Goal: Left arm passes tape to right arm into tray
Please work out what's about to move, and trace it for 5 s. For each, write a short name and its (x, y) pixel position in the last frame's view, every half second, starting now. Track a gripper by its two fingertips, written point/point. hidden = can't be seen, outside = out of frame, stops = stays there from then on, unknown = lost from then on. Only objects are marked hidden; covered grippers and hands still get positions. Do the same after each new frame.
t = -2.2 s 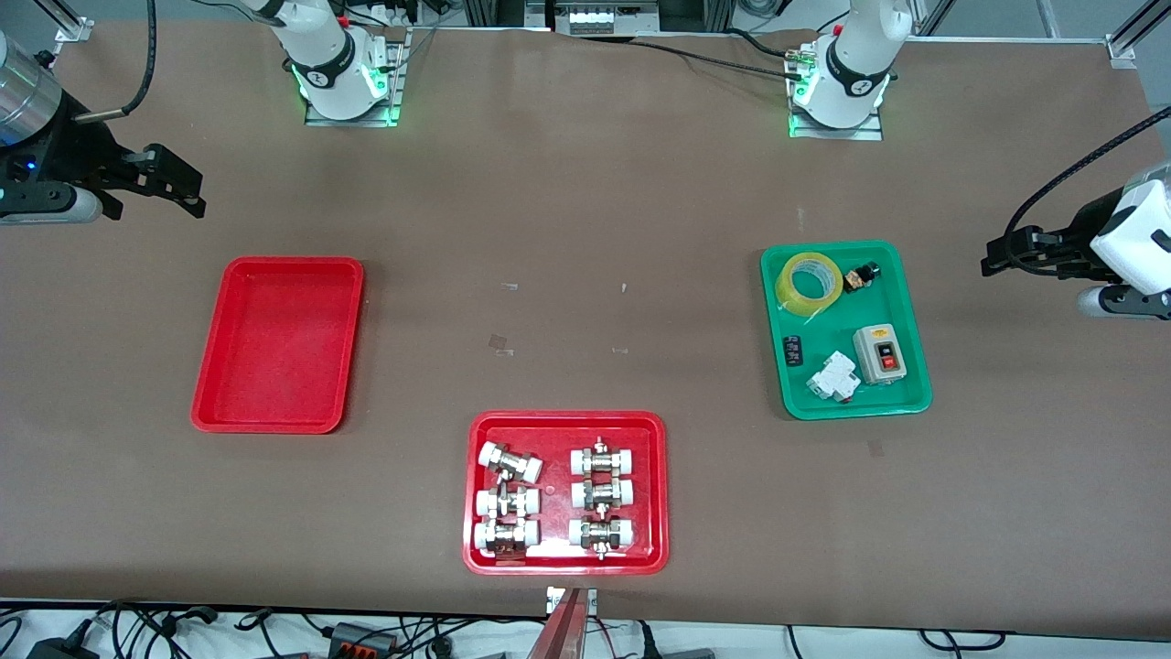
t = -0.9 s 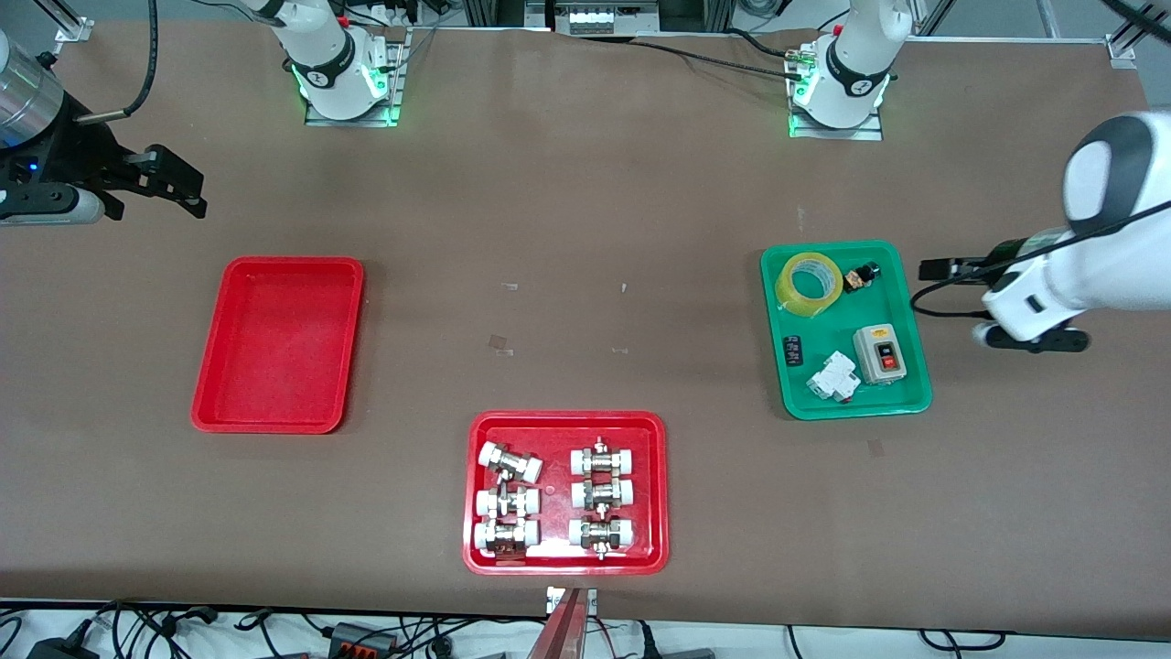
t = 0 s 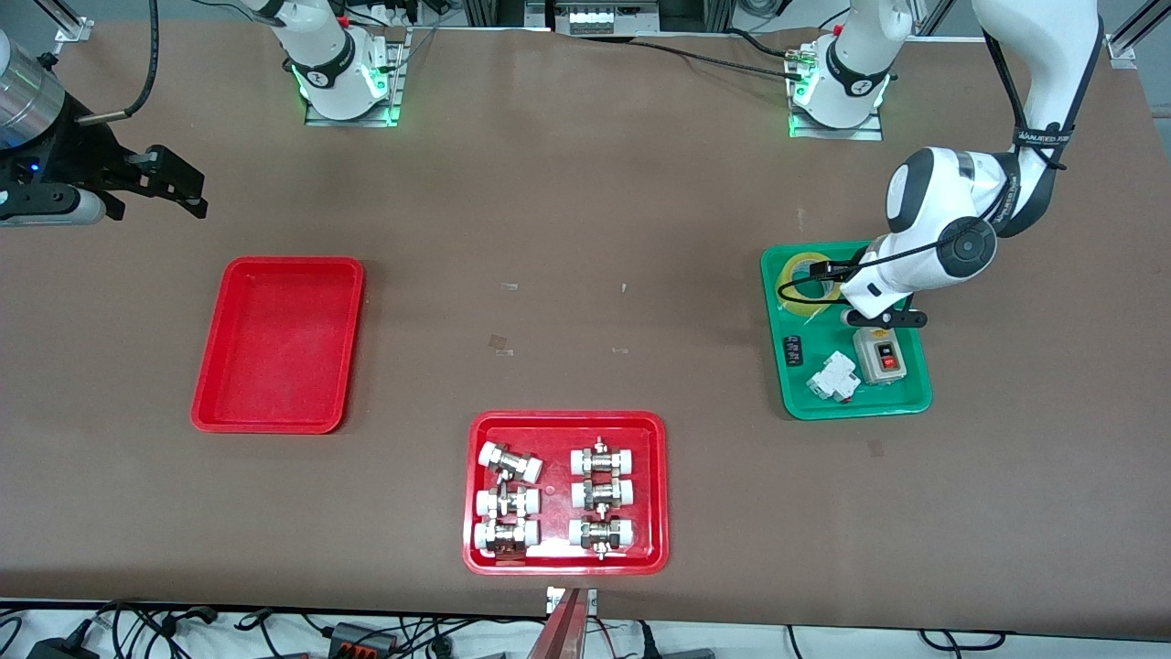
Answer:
yellow tape roll: (809, 282) (809, 282) (807, 282) (804, 282) (824, 273) (764, 284) (684, 301) (603, 318) (528, 342) (502, 365) (500, 372)
robot's left gripper: (816, 277)/(864, 277) (807, 285)/(854, 284) (812, 285)/(841, 285) (822, 284)/(832, 284) (840, 273)/(852, 274) (873, 261)/(887, 263) (779, 270)/(791, 273) (626, 313)/(638, 312) (534, 334)/(543, 328) (515, 352)/(522, 345) (511, 354)/(518, 347)
robot's right gripper: (124, 213)/(200, 212) (124, 213)/(200, 212) (125, 214)/(201, 212) (125, 213)/(201, 212) (126, 213)/(202, 212) (125, 214)/(201, 212) (136, 221)/(210, 219) (213, 220)/(269, 212) (293, 266)/(330, 249) (383, 334)/(416, 318) (446, 363)/(482, 344)

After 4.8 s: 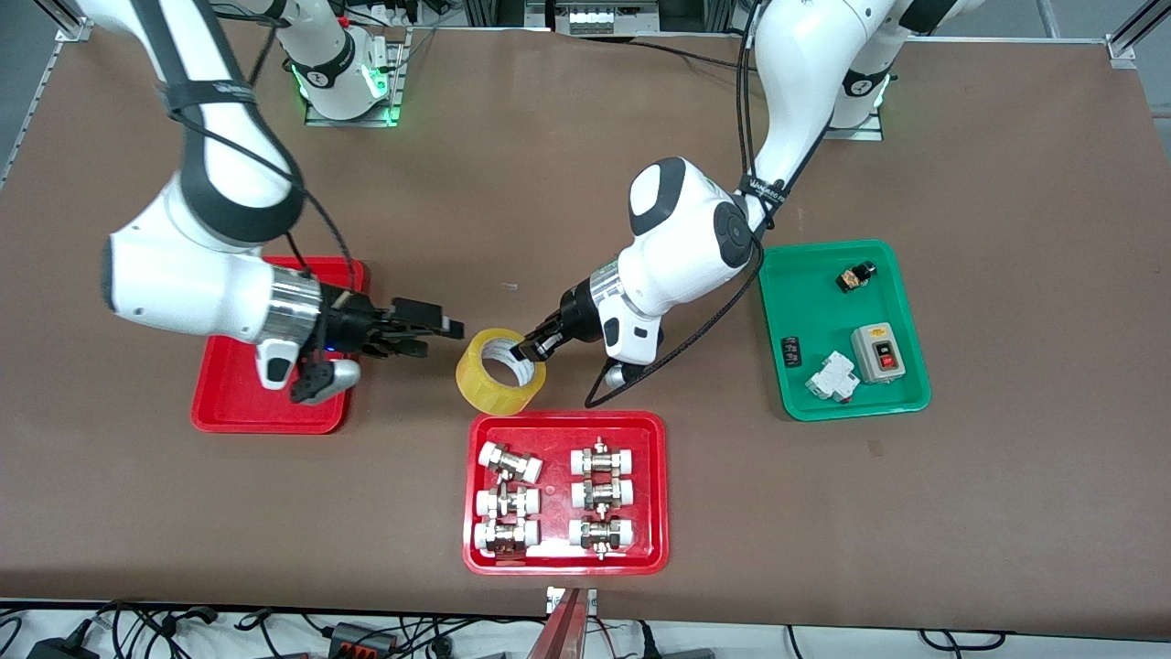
yellow tape roll: (500, 372) (500, 372) (500, 372) (498, 372) (491, 376) (396, 364) (303, 336) (300, 321) (283, 325) (278, 339) (278, 339)
robot's left gripper: (512, 354)/(519, 347) (511, 354)/(518, 347) (511, 355)/(518, 347) (510, 358)/(520, 347) (556, 396)/(589, 364) (727, 384)/(762, 342) (875, 298)/(939, 275) (906, 291)/(973, 276) (917, 274)/(986, 264) (928, 274)/(1000, 267) (901, 255)/(970, 253)
robot's right gripper: (427, 350)/(462, 333) (458, 376)/(495, 356) (473, 379)/(494, 364) (473, 379)/(494, 364) (472, 380)/(493, 365) (374, 373)/(394, 363) (277, 341)/(293, 331) (278, 327)/(291, 318) (261, 336)/(284, 319) (232, 356)/(271, 326) (180, 325)/(238, 304)

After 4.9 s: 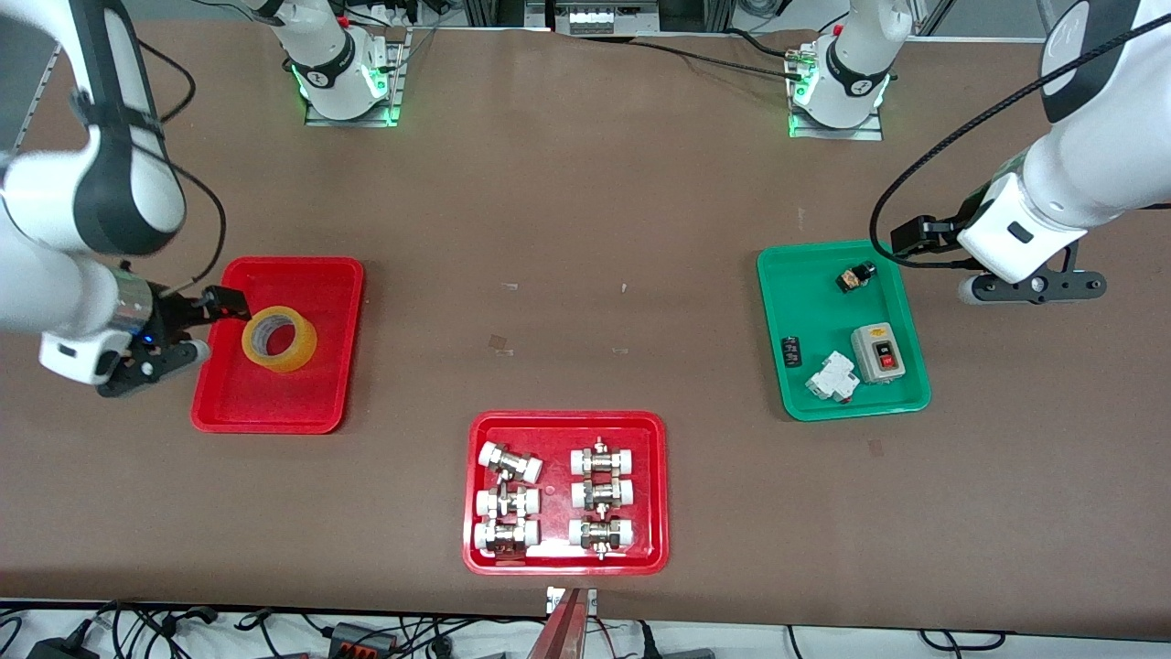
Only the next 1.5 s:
robot's right gripper: (190, 338)/(244, 314) (150, 244)/(222, 235) (115, 224)/(187, 218) (107, 218)/(182, 221)

